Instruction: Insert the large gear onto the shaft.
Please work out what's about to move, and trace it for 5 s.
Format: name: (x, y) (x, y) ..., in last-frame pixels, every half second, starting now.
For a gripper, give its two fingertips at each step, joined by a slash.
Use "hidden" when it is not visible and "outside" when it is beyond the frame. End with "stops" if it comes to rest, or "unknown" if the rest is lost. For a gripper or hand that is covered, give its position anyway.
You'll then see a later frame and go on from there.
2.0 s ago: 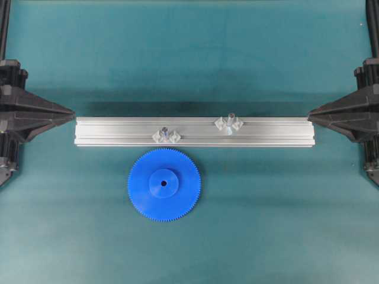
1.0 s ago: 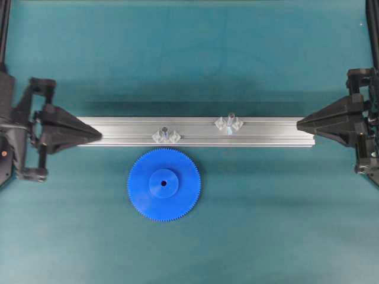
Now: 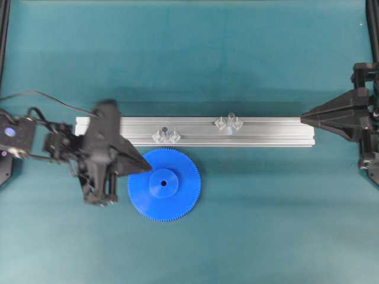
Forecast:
left gripper: (151, 167)/(150, 170) (159, 174)/(158, 176) (163, 177)/(162, 181) (164, 178)/(163, 184) (165, 177)/(163, 187) (167, 166)/(162, 198) (168, 163)/(162, 202) stops

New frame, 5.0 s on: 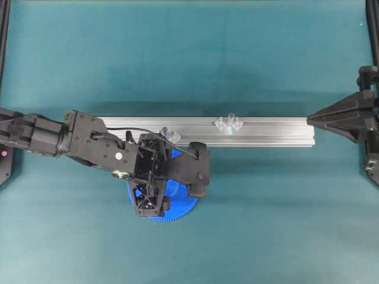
large blue gear: (164, 185) (164, 185) (164, 185) (165, 184) (173, 179) (189, 162) (202, 134) (216, 118) (226, 111) (233, 109) (236, 110)
left gripper: (168, 164)/(162, 203) (166, 169)/(162, 199) (166, 169)/(162, 198) (167, 169)/(163, 198) (175, 164)/(171, 194) (191, 146)/(187, 177) (204, 118)/(202, 149) (217, 101)/(216, 132) (226, 93)/(227, 125) (233, 91)/(234, 123) (236, 92)/(237, 123)
right gripper: (307, 119)/(307, 122) (307, 120)/(307, 123) (309, 119)/(309, 122) (309, 119)/(309, 122) (309, 117)/(309, 121) (309, 113)/(309, 117) (309, 112)/(309, 116) (312, 110)/(312, 114) (314, 109)/(314, 113) (315, 109)/(315, 112) (316, 106)/(316, 110)

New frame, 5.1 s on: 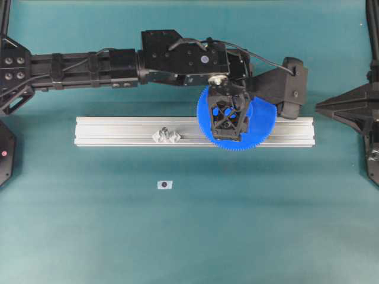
large blue gear: (237, 110) (236, 112) (232, 113) (233, 114) (234, 116) (234, 116) (232, 115) (232, 115) (233, 115) (233, 115) (230, 121)
left gripper: (237, 92)/(238, 124) (236, 95)/(237, 125) (232, 96)/(234, 126) (233, 97)/(235, 127) (233, 99)/(236, 129) (233, 99)/(236, 129) (231, 98)/(233, 128) (231, 98)/(233, 128) (232, 98)/(235, 128) (232, 98)/(236, 128) (232, 92)/(236, 130)

